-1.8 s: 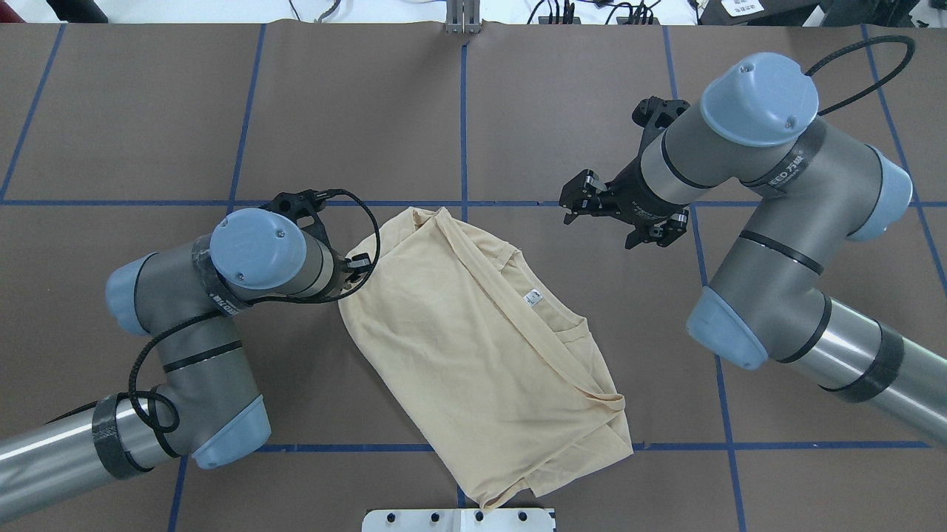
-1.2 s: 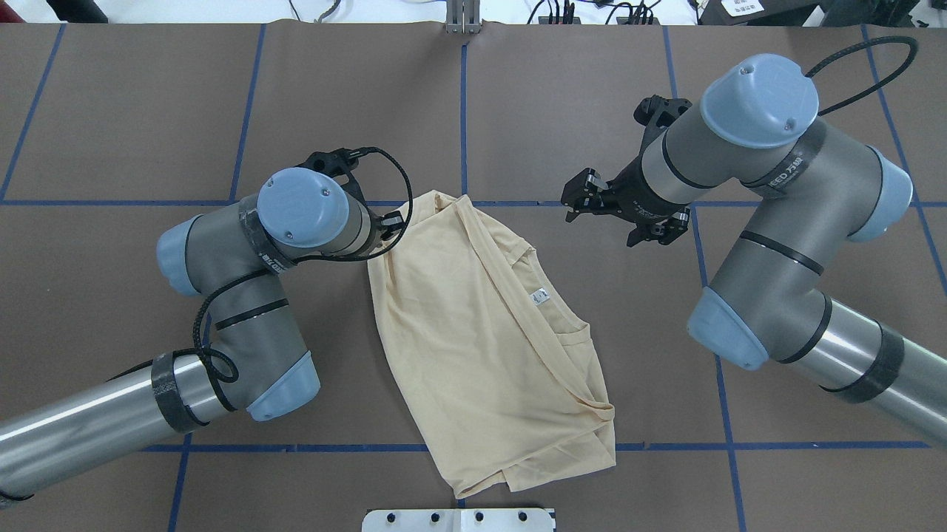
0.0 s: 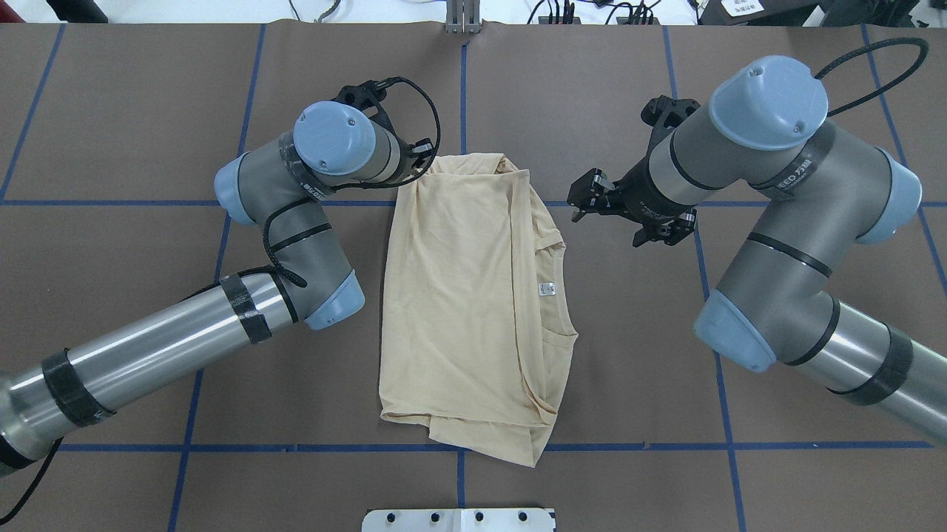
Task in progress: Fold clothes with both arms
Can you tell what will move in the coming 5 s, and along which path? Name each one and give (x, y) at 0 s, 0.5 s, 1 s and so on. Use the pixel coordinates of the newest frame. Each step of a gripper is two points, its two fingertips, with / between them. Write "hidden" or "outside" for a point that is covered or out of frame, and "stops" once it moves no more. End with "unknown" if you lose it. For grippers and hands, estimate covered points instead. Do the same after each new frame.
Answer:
robot's left gripper: (410, 170)/(412, 169) (409, 158)/(411, 157) (370, 154)/(395, 147) (327, 139)/(377, 127) (286, 142)/(339, 133) (275, 145)/(329, 136) stops
robot's right gripper: (577, 218)/(632, 240) (577, 217)/(633, 240) (578, 216)/(633, 238) (575, 219)/(631, 238) (545, 239)/(604, 246) (514, 283)/(570, 268) (499, 323)/(550, 295) (497, 344)/(546, 315) (499, 363)/(548, 335) (509, 371)/(557, 343) (511, 378)/(560, 350)

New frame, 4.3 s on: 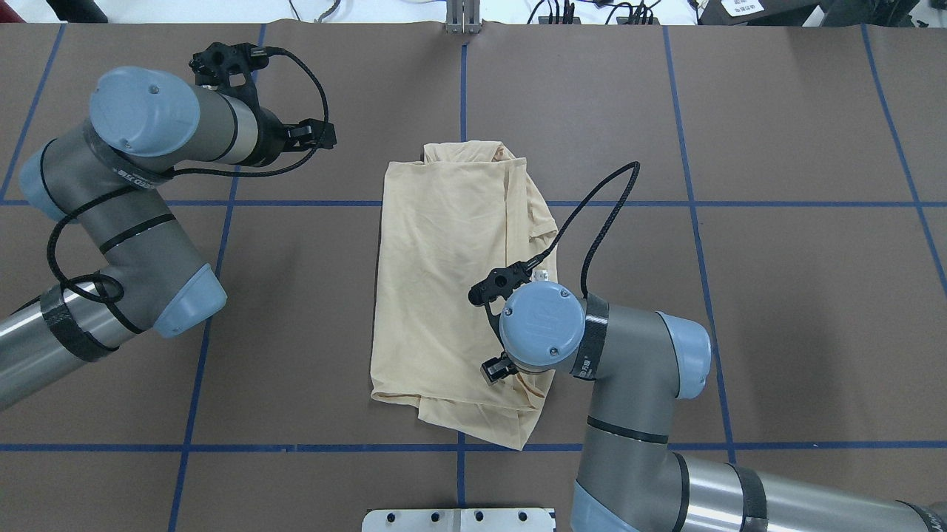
robot's right gripper: (506, 369)/(554, 341) (510, 375)/(559, 347) (515, 381)/(562, 353) (522, 371)/(570, 344) (535, 358)/(584, 333) (548, 352)/(597, 328) (543, 340)/(592, 316) (508, 307)/(557, 284) (514, 295)/(561, 274) (522, 295)/(569, 274) (540, 282)/(589, 263)

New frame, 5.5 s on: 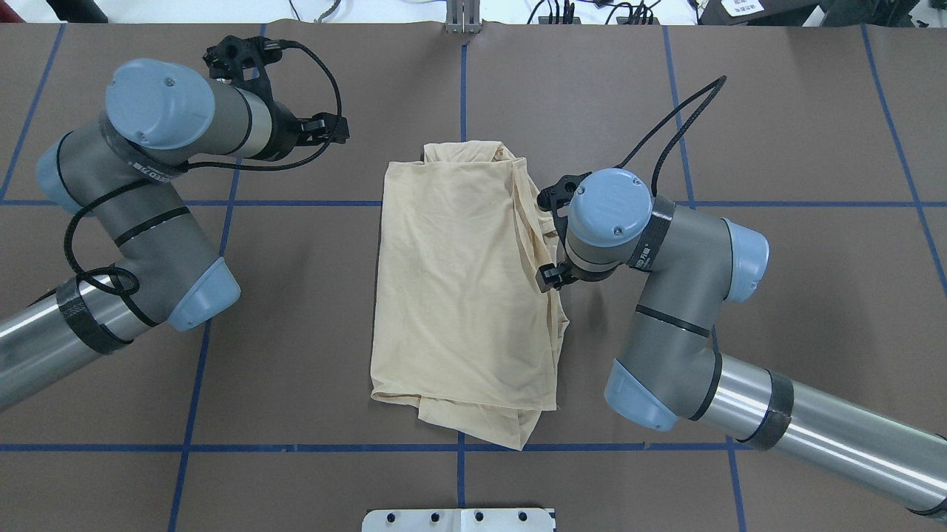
robot's right gripper: (558, 284)/(609, 265) (533, 262)/(583, 243) (518, 228)/(566, 210) (515, 225)/(563, 208) (508, 223)/(555, 207) (513, 226)/(560, 210) (519, 223)/(567, 207) (523, 218)/(570, 202) (526, 217)/(574, 201) (536, 212)/(583, 197) (555, 205)/(603, 189)

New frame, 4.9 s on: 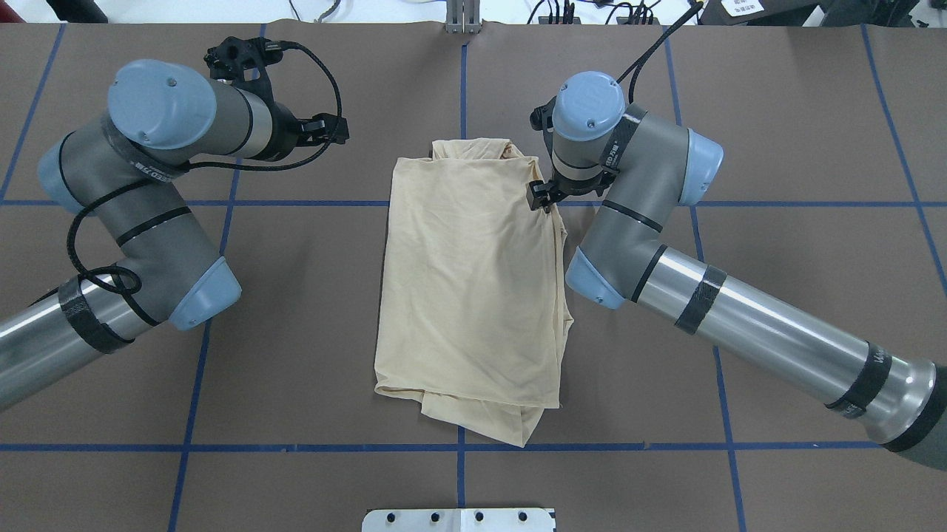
robot's left gripper: (287, 146)/(340, 137) (289, 145)/(342, 136) (290, 141)/(343, 132) (293, 130)/(347, 121) (292, 158)/(346, 148) (290, 215)/(337, 197) (322, 296)/(364, 272) (357, 357)/(401, 334) (377, 371)/(422, 349) (372, 374)/(416, 353) (371, 376)/(414, 356)
robot's right gripper: (549, 207)/(596, 192) (572, 197)/(619, 181) (554, 182)/(603, 167) (528, 177)/(578, 163) (524, 196)/(577, 191) (532, 223)/(589, 227) (529, 245)/(587, 255) (522, 256)/(581, 265) stops

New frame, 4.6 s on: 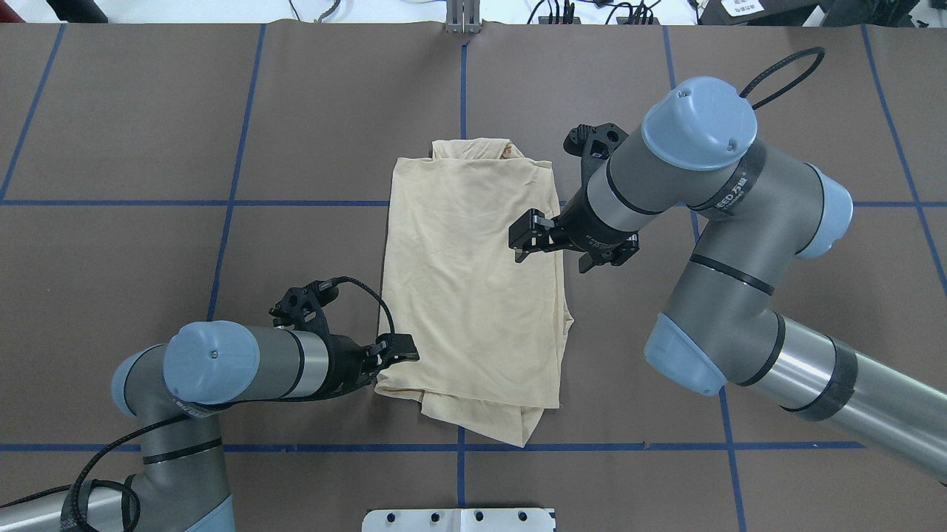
robot's left gripper: (371, 375)/(416, 353) (371, 377)/(414, 356) (374, 379)/(414, 360) (378, 386)/(415, 369) (381, 386)/(414, 371) (394, 381)/(407, 375) (400, 375)/(402, 374) stops
robot's right gripper: (519, 257)/(578, 267) (520, 256)/(579, 265) (521, 253)/(579, 263) (522, 252)/(580, 262) (523, 249)/(581, 259) (524, 249)/(582, 259) (521, 256)/(579, 268) (492, 301)/(547, 326) (482, 343)/(529, 379) (490, 360)/(535, 398) (498, 372)/(542, 412)

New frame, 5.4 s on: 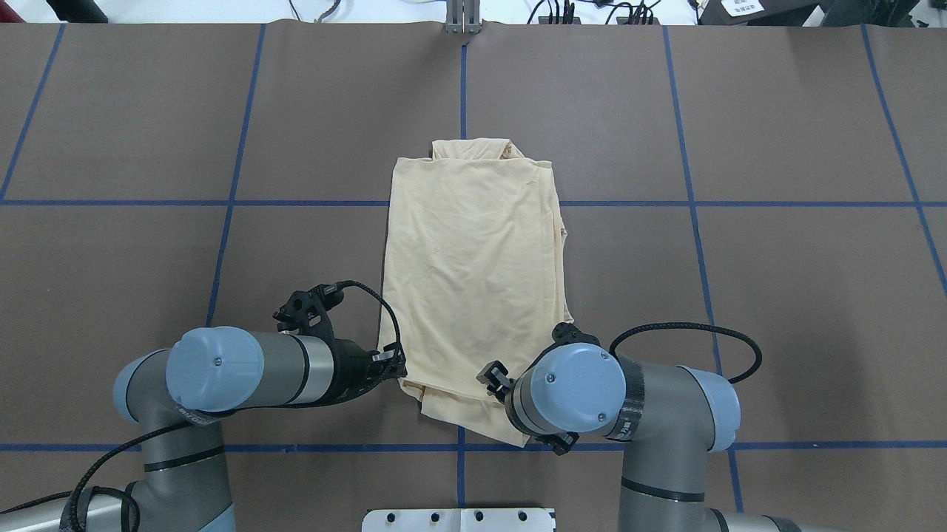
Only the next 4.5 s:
beige T-shirt: (473, 290) (473, 290) (473, 290) (474, 289) (474, 289) (475, 288) (473, 296) (468, 320) (462, 331) (461, 309)
robot's left gripper: (403, 369)/(404, 368) (403, 369)/(404, 369) (403, 370)/(404, 369) (404, 370)/(405, 369) (404, 369)/(405, 369) (404, 369)/(405, 369) (407, 379)/(408, 379) (415, 446)/(416, 445) (414, 459)/(415, 459) (402, 392)/(404, 391)
robot's right gripper: (495, 392)/(539, 432) (499, 392)/(542, 433) (501, 386)/(542, 426) (503, 390)/(538, 422) (511, 397)/(527, 412) (519, 400)/(519, 400) (515, 401)/(516, 401) (517, 433)/(518, 434) (527, 426)/(528, 426) (530, 353)/(531, 354)

